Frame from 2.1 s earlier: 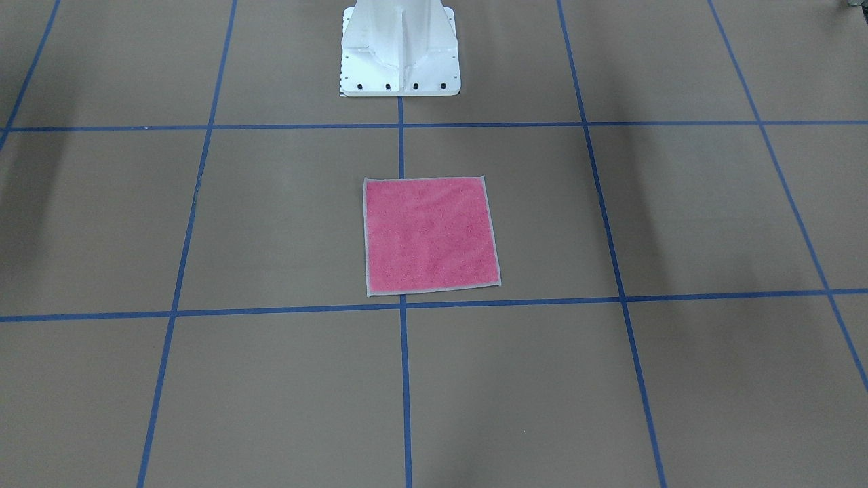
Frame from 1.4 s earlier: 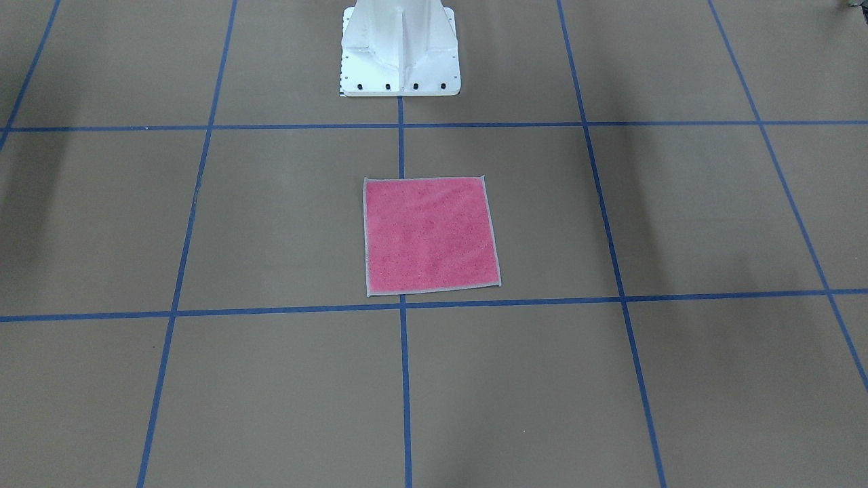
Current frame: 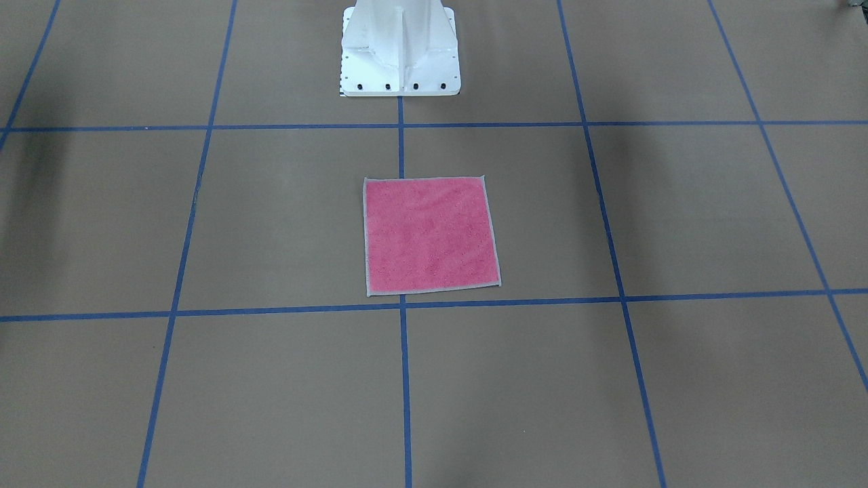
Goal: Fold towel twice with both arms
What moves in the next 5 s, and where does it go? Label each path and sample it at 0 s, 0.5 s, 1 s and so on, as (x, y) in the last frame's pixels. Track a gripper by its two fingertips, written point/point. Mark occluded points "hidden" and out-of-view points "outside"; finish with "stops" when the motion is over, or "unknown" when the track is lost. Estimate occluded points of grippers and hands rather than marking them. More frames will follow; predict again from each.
robot's left gripper: outside outside (810, 230)/(758, 202) (699, 230)/(654, 206) (584, 224)/(541, 208) (540, 216)/(499, 207) (531, 212)/(491, 204) stops
robot's right gripper: outside outside (54, 233)/outside (185, 224)/(133, 236) (294, 209)/(249, 217) (347, 199)/(306, 196) (363, 193)/(331, 181) (378, 183)/(351, 171) (379, 188)/(357, 177) stops

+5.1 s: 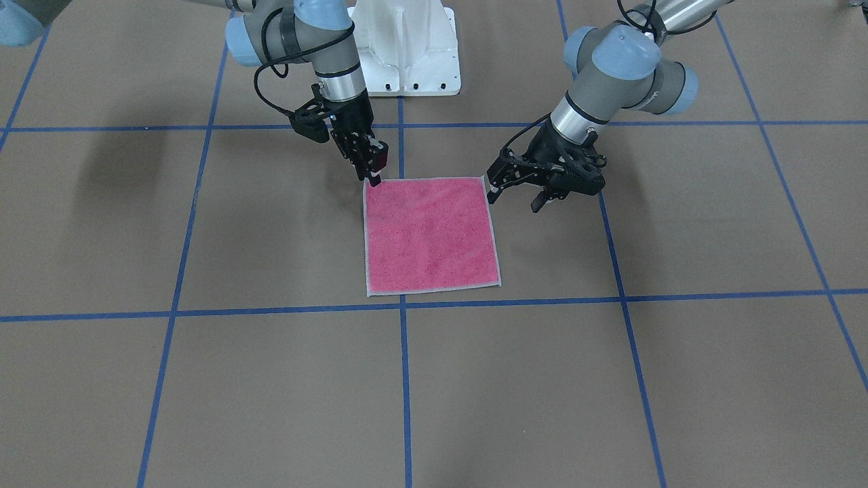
robot's left gripper: (531, 211)/(490, 202) (531, 211)/(490, 203) (531, 211)/(490, 202) (529, 210)/(489, 201) (509, 195)/(470, 189) (491, 187)/(462, 183) (491, 184)/(463, 186) (490, 184)/(464, 187) (486, 180)/(459, 182) stops

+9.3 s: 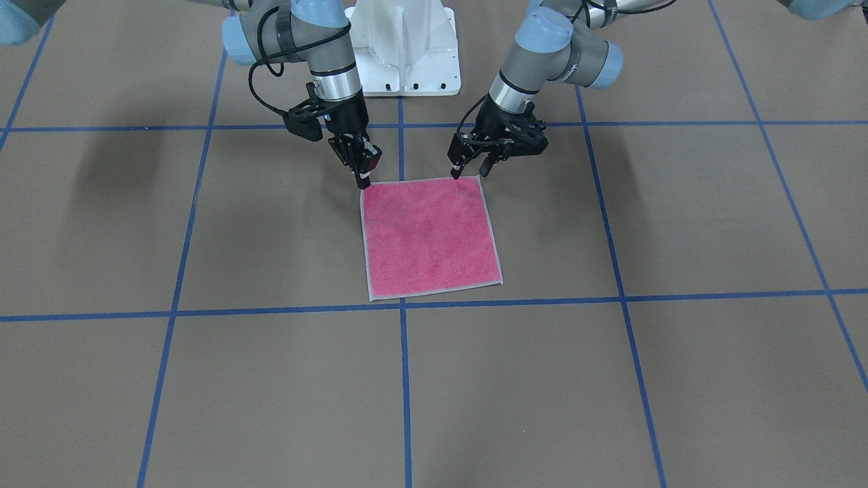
robot's left gripper: (480, 176)/(454, 178) (475, 178)/(449, 180) (476, 179)/(450, 182) (474, 181)/(449, 183) (468, 183)/(448, 185) (466, 181)/(447, 183) (464, 181)/(451, 182) (459, 182)/(457, 182) (452, 173)/(452, 173) (450, 171)/(450, 171) (459, 187)/(459, 187)

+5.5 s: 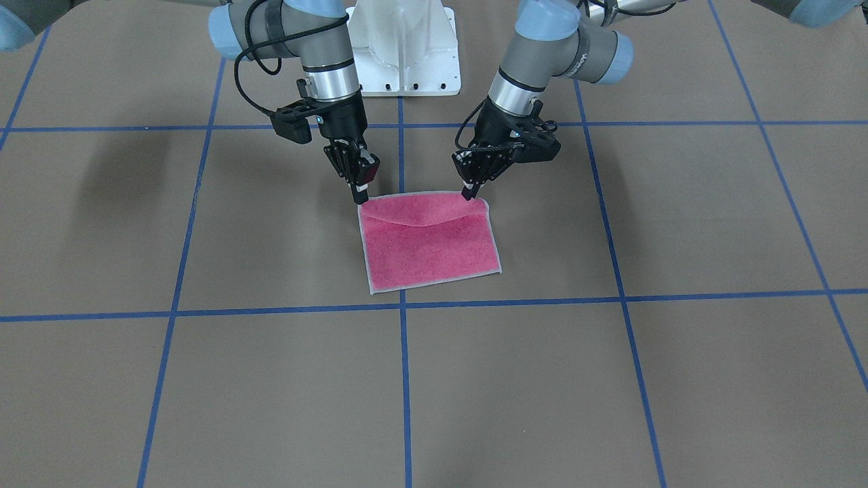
pink and grey towel: (429, 240) (430, 247) (431, 253) (431, 256) stops
robot's left gripper: (467, 200)/(466, 200) (463, 222)/(462, 222) (467, 237)/(466, 237) (465, 233)/(465, 234) (472, 239)/(471, 239) (479, 252)/(476, 253) (505, 261)/(474, 269) (504, 246)/(462, 251) (503, 244)/(460, 246) (520, 238)/(485, 242) (503, 230)/(478, 240)
robot's right gripper: (362, 202)/(362, 202) (364, 226)/(364, 226) (368, 239)/(368, 239) (374, 242)/(374, 242) (373, 245)/(373, 245) (382, 258)/(376, 254) (396, 276)/(370, 259) (392, 261)/(353, 245) (348, 254)/(302, 244) (315, 256)/(265, 250) (305, 251)/(254, 246)

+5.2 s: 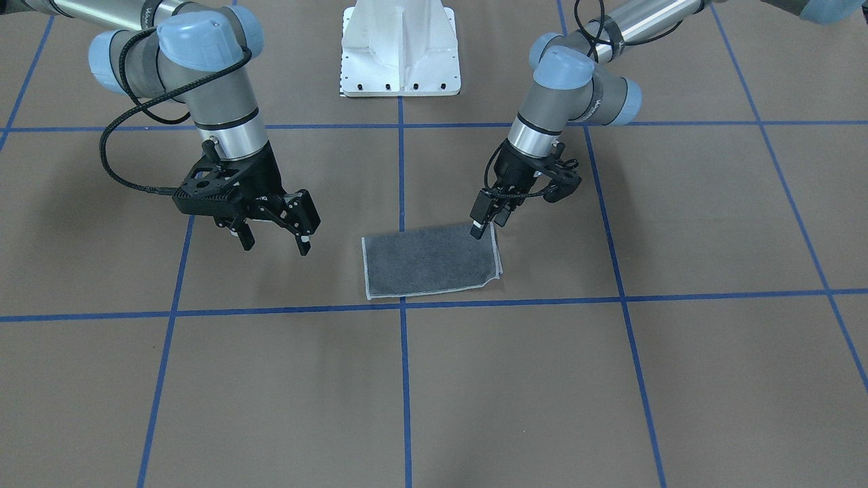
pink and grey towel: (431, 262) (431, 262) (431, 262) (431, 262) (431, 262) (431, 262) (430, 262) (410, 268) (390, 274) (385, 279) (382, 282)
robot's left gripper: (498, 227)/(475, 238) (494, 225)/(474, 236) (491, 229)/(477, 236) (492, 230)/(481, 236) (491, 230)/(481, 235) (487, 230)/(481, 233) (479, 234)/(478, 234) (429, 236)/(429, 236) (384, 245)/(384, 245) (361, 259)/(360, 259) (361, 274)/(360, 274)

